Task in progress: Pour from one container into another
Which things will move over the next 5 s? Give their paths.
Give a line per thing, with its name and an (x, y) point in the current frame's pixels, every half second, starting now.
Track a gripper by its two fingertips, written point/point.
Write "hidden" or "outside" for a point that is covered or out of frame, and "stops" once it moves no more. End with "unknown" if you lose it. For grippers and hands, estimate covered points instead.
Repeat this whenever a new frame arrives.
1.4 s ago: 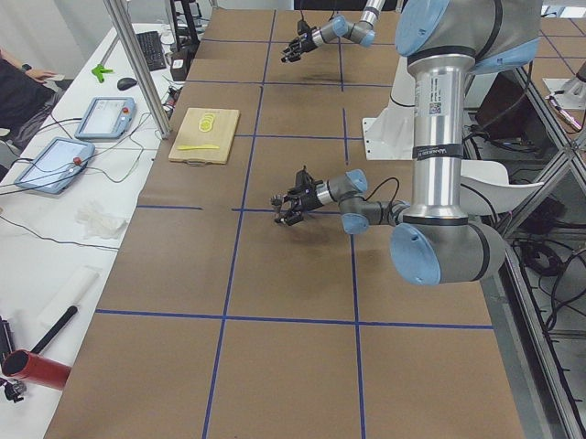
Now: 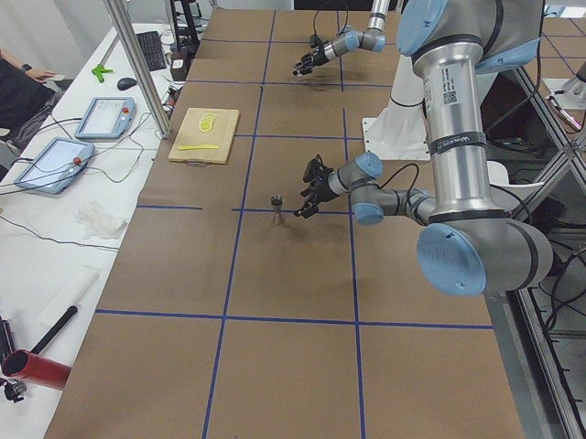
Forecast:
robot's left gripper: (295, 214)/(301, 196) (295, 214)/(302, 196) (295, 215)/(301, 197) (294, 215)/(301, 197) (294, 214)/(301, 196) (295, 213)/(301, 195) (296, 210)/(304, 191) (304, 207)/(313, 188) (321, 204)/(328, 184) (334, 195)/(341, 176) (307, 194)/(318, 175)
robot's right gripper: (292, 73)/(292, 67) (294, 76)/(294, 71) (295, 77)/(295, 71) (296, 79)/(297, 68) (297, 77)/(297, 67) (301, 74)/(301, 65) (310, 73)/(308, 65) (321, 67)/(319, 59) (341, 58)/(337, 52) (346, 39)/(343, 36) (335, 27)/(331, 22)

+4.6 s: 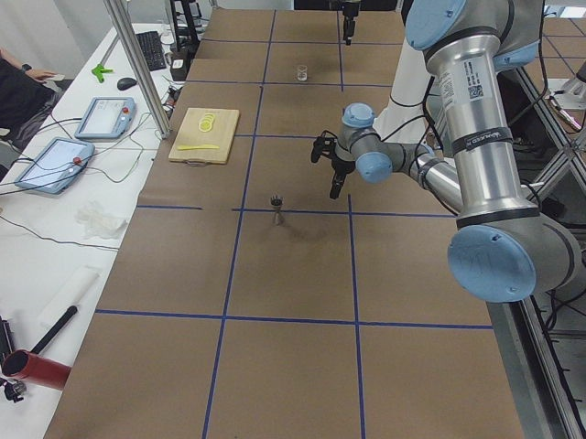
robot's left gripper: (333, 195)/(340, 175) (300, 193)/(312, 175) (243, 195)/(260, 180) (204, 241)/(223, 218) (210, 294)/(225, 263) (235, 322)/(246, 289) (241, 329)/(251, 296) stops
robot's right gripper: (345, 37)/(342, 33) (332, 26)/(328, 21) (310, 8)/(305, 0) outside outside outside (296, 4)/outside (292, 4)/outside stops

